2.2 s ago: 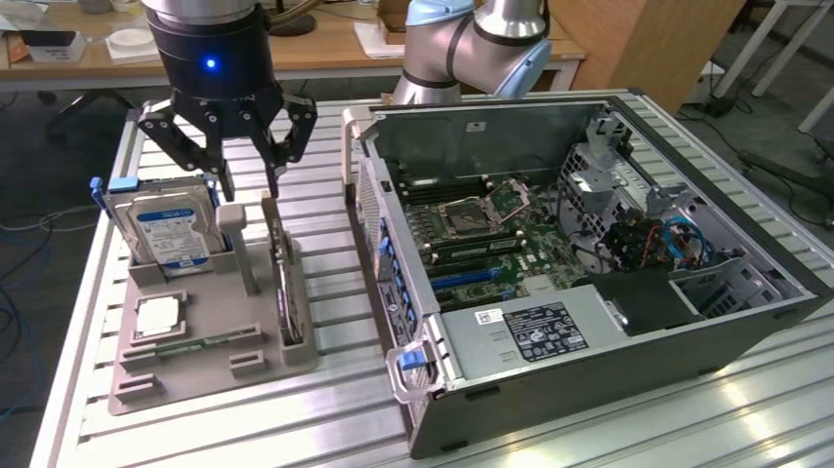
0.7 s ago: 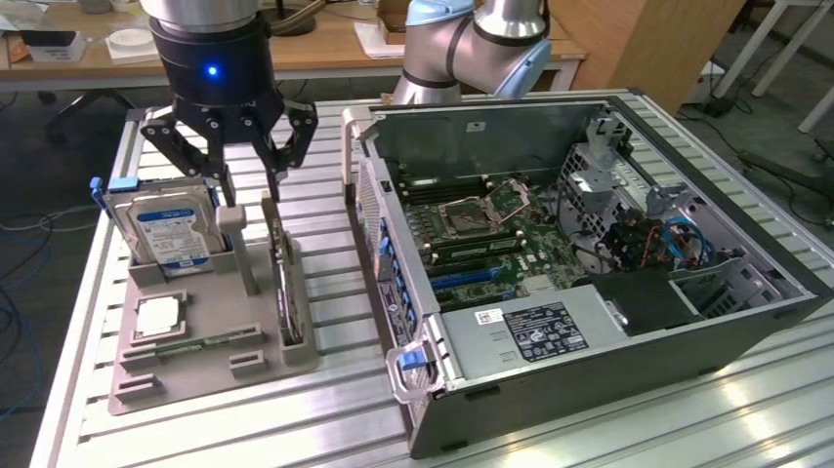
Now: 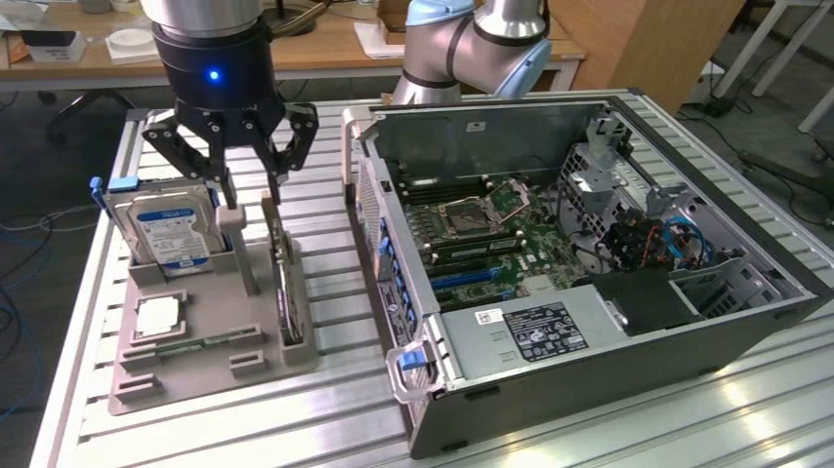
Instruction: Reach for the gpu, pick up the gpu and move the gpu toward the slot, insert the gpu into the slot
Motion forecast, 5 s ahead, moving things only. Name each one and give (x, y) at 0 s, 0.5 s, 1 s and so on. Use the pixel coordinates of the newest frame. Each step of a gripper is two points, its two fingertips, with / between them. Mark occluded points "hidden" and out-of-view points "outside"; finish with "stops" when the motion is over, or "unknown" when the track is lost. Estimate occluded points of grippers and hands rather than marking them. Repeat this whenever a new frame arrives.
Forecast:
gripper: (275, 204)/(236, 208) (277, 205)/(238, 209) (278, 208)/(239, 212) (278, 211)/(240, 215) (279, 214)/(241, 218) (279, 217)/(241, 221) (280, 221)/(242, 225) (281, 230)/(244, 234) stops

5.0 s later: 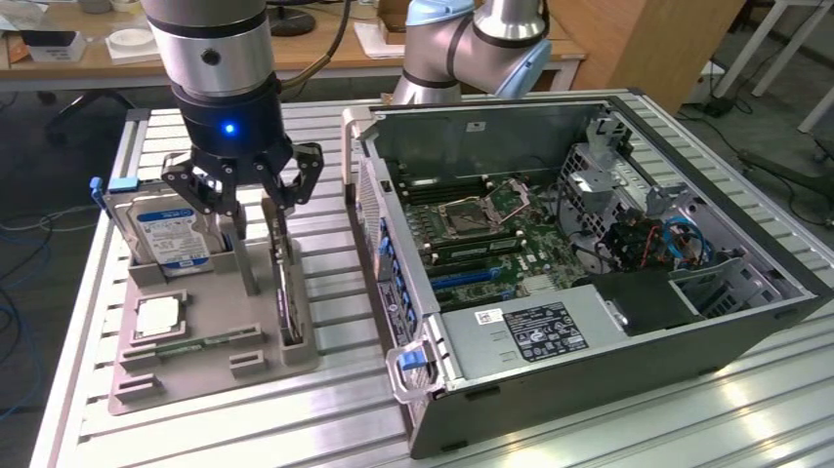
gripper: (282, 232)/(245, 237) (281, 232)/(245, 237) (281, 232)/(245, 238) (282, 233)/(245, 239) (282, 236)/(246, 242) (283, 241)/(247, 247) (284, 245)/(248, 251) (285, 250)/(249, 256) (285, 254)/(250, 261) (287, 258)/(252, 265) (289, 261)/(254, 268)

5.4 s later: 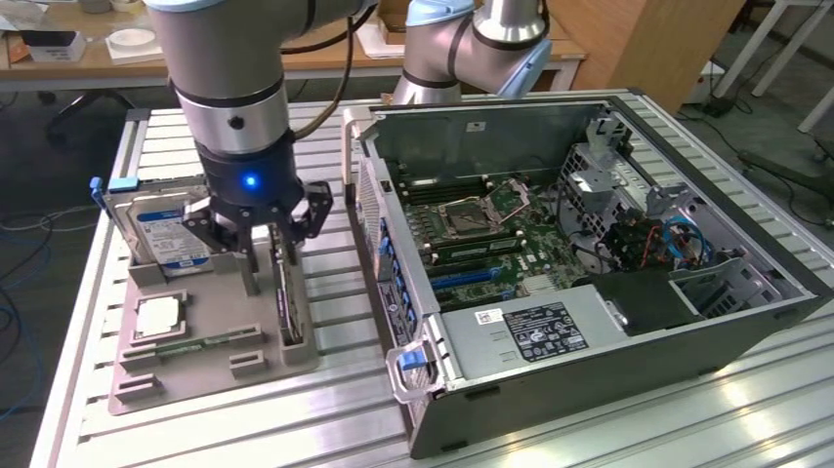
gripper: (292, 263)/(257, 270) (293, 265)/(259, 271) (293, 267)/(259, 273) (293, 268)/(259, 275) (294, 270)/(260, 277) (294, 273)/(261, 279) (294, 275)/(261, 282) (295, 277)/(262, 284) stops

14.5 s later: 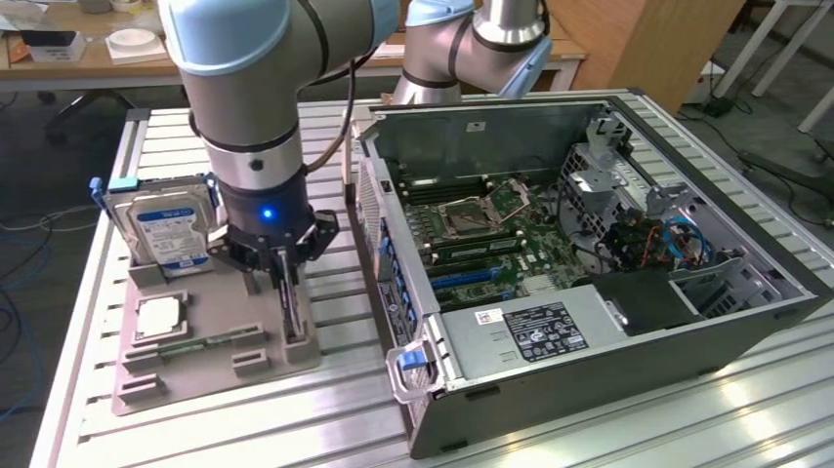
graphics card: (285, 272) (284, 267) (283, 262) (282, 257) (281, 252) (279, 245) (278, 238) (277, 232) (274, 217) (271, 200) (268, 183)
gripper: (293, 282)/(278, 285) (292, 279)/(278, 282) (291, 275)/(277, 278) (291, 270)/(276, 273) (289, 263)/(274, 266) (288, 256)/(273, 259) (287, 251)/(272, 253) (287, 245)/(271, 248) (285, 235)/(269, 237) (283, 220)/(266, 223) (280, 204)/(263, 207)

